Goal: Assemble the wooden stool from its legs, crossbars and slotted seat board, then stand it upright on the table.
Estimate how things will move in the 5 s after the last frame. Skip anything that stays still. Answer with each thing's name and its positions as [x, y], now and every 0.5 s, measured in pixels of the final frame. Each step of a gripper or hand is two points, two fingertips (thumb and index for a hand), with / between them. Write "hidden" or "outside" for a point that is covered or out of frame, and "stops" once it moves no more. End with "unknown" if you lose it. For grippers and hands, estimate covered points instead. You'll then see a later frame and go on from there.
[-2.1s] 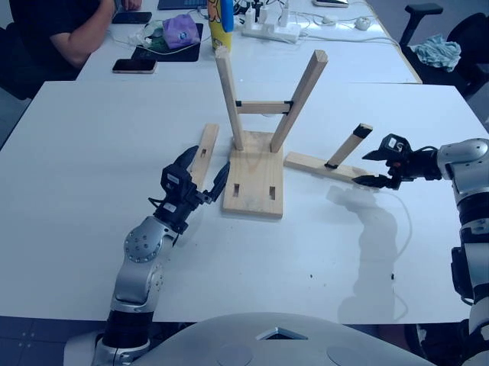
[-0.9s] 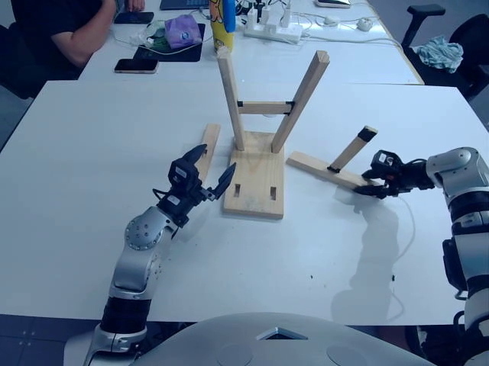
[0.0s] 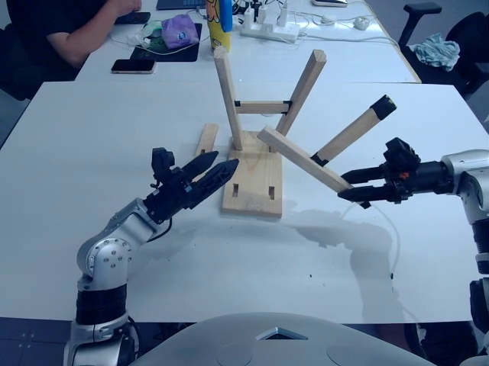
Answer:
wooden leg with attached crossbar: [329, 153] [300, 169] [291, 178] [283, 177] [243, 152] [191, 118] [190, 118] [228, 151] [242, 159] [249, 160] [255, 160]
left gripper: [219, 152]/[238, 159] [246, 163]/[264, 179] [255, 170]/[266, 183] [249, 168]/[257, 177] [212, 142]/[219, 151] [163, 108]/[170, 117] [166, 106]/[176, 119] [210, 136]/[217, 155] [228, 142]/[234, 163] [238, 142]/[244, 164] [248, 141]/[253, 164]
right gripper: [341, 177]/[338, 194] [314, 191]/[315, 212] [307, 200]/[311, 220] [309, 201]/[313, 222] [309, 199]/[312, 218] [279, 200]/[277, 221] [285, 191]/[282, 211] [288, 187]/[286, 208] [286, 187]/[285, 209] [284, 188]/[283, 209] [282, 189]/[280, 210]

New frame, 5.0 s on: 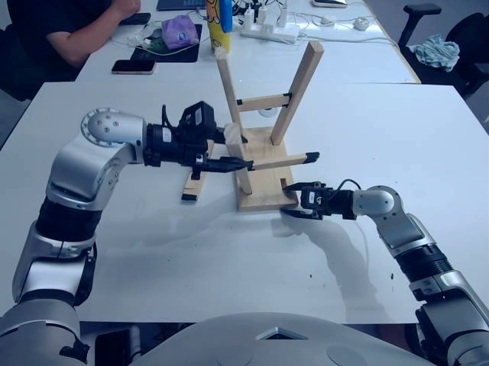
wooden leg with attached crossbar: [255, 160] [250, 161] [245, 161] [244, 156] stops
slotted wooden leg: [201, 160] [201, 160] [201, 160] [201, 160] [201, 160] [201, 160] [200, 160] [177, 170] [158, 185] [180, 207] [180, 207]
left gripper: [248, 141]/[253, 164] [231, 138]/[242, 163] [211, 138]/[229, 162] [183, 153]/[207, 165] [171, 170]/[204, 173] [175, 179]/[206, 182] [179, 181]/[200, 184] [164, 162]/[182, 166] [151, 147]/[166, 151] [164, 170]/[171, 171] [162, 193]/[184, 196]
right gripper: [282, 189]/[280, 210] [279, 190]/[277, 210] [276, 188]/[274, 209] [275, 181]/[270, 201] [273, 177]/[266, 197] [273, 180]/[265, 200] [274, 183]/[265, 201] [271, 191]/[265, 208] [268, 199]/[265, 215] [265, 201]/[261, 218] [259, 208]/[253, 225]

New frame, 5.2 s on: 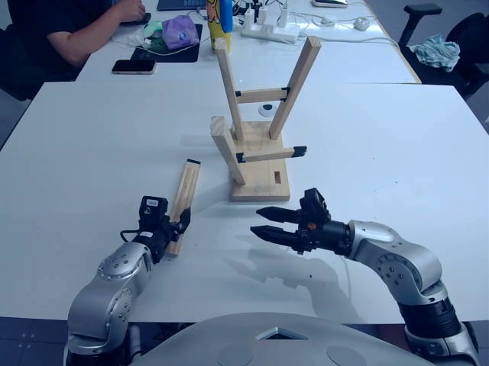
slotted wooden leg: [180, 207] [181, 207] [166, 202] [146, 194] [180, 210] [216, 224] [229, 224] [242, 224] [251, 214] [259, 215] [259, 227]
left gripper: [160, 204]/[189, 207] [168, 212]/[193, 216] [148, 205]/[165, 214] [120, 192]/[130, 211] [157, 197]/[158, 222] [193, 209]/[191, 233] [207, 209]/[207, 233] [220, 210]/[222, 232] [243, 194]/[249, 223] [222, 147]/[236, 192] [162, 151]/[181, 196]
right gripper: [256, 211]/[250, 229] [254, 210]/[248, 227] [254, 207]/[248, 224] [255, 203]/[247, 220] [248, 197]/[239, 229] [242, 199]/[234, 239] [244, 203]/[238, 238] [246, 207]/[241, 236] [247, 200]/[247, 226] [258, 201]/[257, 228] [265, 216]/[259, 242]

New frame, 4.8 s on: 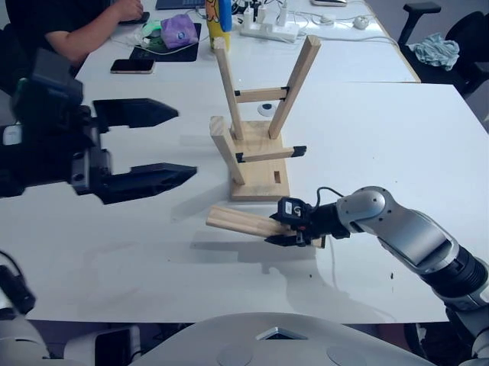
wooden seat board with two legs and crossbar: [262, 132] [262, 132] [262, 132] [262, 132] [262, 132] [262, 132] [262, 132] [261, 132] [255, 133] stops
wooden leg with attached crossbar: [243, 153] [243, 153] [243, 153] [243, 153] [243, 153] [243, 153] [243, 153] [241, 152] [219, 145] [210, 142] [207, 141]
slotted wooden leg: [265, 228] [251, 225] [246, 224] [250, 221] [260, 214] [300, 196] [350, 165] [337, 159] [337, 149] [322, 145] [306, 147]
left gripper: [180, 114]/[197, 169] [143, 194]/[164, 226] [176, 177]/[190, 216] [202, 164]/[217, 205] [224, 155]/[244, 196] [239, 176]/[258, 213] [261, 183]/[276, 207] [270, 177]/[280, 191] [251, 186]/[256, 190] [233, 182]/[237, 186] [225, 181]/[229, 184]
right gripper: [269, 217]/[264, 240] [261, 216]/[253, 243] [257, 216]/[249, 245] [253, 218]/[246, 245] [247, 220]/[244, 243] [276, 206]/[275, 223] [323, 174]/[319, 188] [312, 168]/[307, 182] [307, 158]/[302, 172] [291, 153]/[285, 167] [278, 154]/[272, 168]

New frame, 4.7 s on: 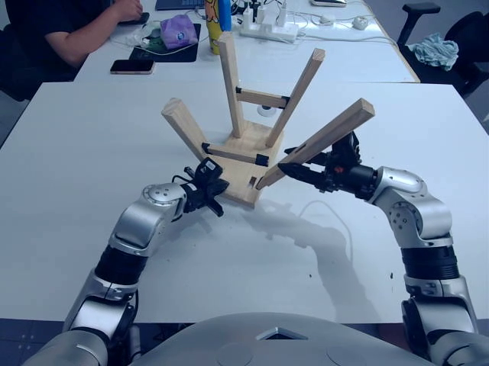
slotted wooden leg: [316, 143] [300, 150] [292, 149] [286, 149] [280, 151] [277, 156] [275, 157] [271, 154] [269, 153] stops
left gripper: [225, 181]/[229, 184] [225, 181]/[229, 184] [226, 180]/[230, 183] [226, 180]/[230, 183] [226, 181]/[230, 183] [227, 182]/[230, 185] [229, 180]/[233, 183] [243, 163]/[247, 166] [247, 140]/[251, 143] [223, 53]/[230, 55] [221, 87]/[226, 89]
right gripper: [284, 151]/[278, 165] [274, 156]/[267, 170] [267, 154]/[261, 171] [265, 154]/[257, 172] [263, 155]/[253, 173] [261, 158]/[250, 176] [260, 159]/[249, 177] [258, 157]/[246, 175] stops
human hand on the left: [138, 4]/[143, 11] [138, 2]/[142, 8] [133, 2]/[138, 8] [132, 4]/[137, 11] [130, 7]/[135, 15] [125, 10]/[132, 21] [126, 6]/[134, 18] [134, 2]/[141, 7] [137, 1]/[142, 7] [135, 3]/[141, 14] [135, 5]/[142, 17]

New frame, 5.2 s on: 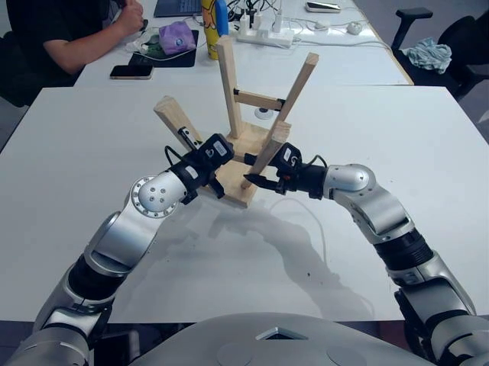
wooden leg with attached crossbar: [199, 140] [199, 140] [199, 140] [198, 140] [197, 140] [195, 140] [194, 139] [194, 139] [197, 140] [211, 149] [225, 157]
slotted wooden leg: [267, 154] [266, 155] [265, 155] [264, 155] [263, 155] [261, 154] [260, 154] [260, 153] [265, 152] [285, 155] [305, 157]
left gripper: [228, 143]/[233, 146] [238, 146]/[243, 149] [217, 89]/[226, 91] [202, 61]/[213, 62] [209, 76]/[218, 78] [212, 90]/[220, 92] [125, 64]/[132, 66] [101, 73]/[108, 74] [169, 164]/[175, 166] [192, 178]/[197, 181] [215, 192]/[219, 195]
right gripper: [254, 157]/[243, 175] [254, 158]/[242, 176] [253, 158]/[242, 176] [252, 158]/[241, 176] [251, 157]/[240, 176] [250, 158]/[239, 176] [249, 157]/[238, 175] [249, 156]/[238, 174] [253, 157]/[242, 177] [267, 171]/[258, 193] [281, 184]/[274, 208]
human hand on the left: [136, 5]/[143, 18] [136, 7]/[143, 20] [136, 7]/[143, 20] [136, 7]/[142, 20] [135, 7]/[142, 21] [134, 7]/[140, 20] [134, 6]/[140, 20] [135, 6]/[141, 19] [137, 5]/[143, 16] [138, 2]/[144, 11] [140, 0]/[145, 7]

